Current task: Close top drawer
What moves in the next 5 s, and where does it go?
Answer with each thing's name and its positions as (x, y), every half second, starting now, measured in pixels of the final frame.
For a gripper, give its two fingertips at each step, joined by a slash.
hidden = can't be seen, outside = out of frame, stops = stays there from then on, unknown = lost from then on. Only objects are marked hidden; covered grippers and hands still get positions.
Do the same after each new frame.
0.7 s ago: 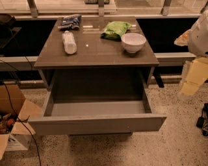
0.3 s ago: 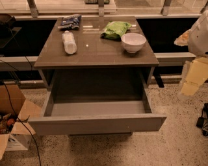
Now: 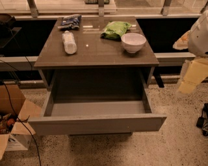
grey top drawer: (97, 102) (97, 102) (97, 102) (97, 102) (97, 102) (97, 102) (97, 100) (97, 95) (97, 91) (97, 91) (97, 89)
robot gripper with yellow fingers: (174, 47)/(180, 95) (160, 76)/(164, 97) (147, 105)/(149, 114) (139, 125)/(140, 129) (136, 125)/(137, 130) (131, 128)/(133, 132) (129, 128)/(131, 132) (128, 124)/(129, 128) (126, 120)/(127, 124) (122, 115)/(123, 118) (120, 109)/(121, 113)

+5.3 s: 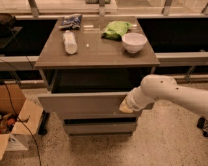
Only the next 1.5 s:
grey top drawer: (97, 88) (97, 83) (97, 81) (97, 79)
robot gripper with yellow fingers: (120, 107)/(121, 111) (121, 101)/(122, 104) (122, 94)/(120, 105) (123, 87)/(118, 106)

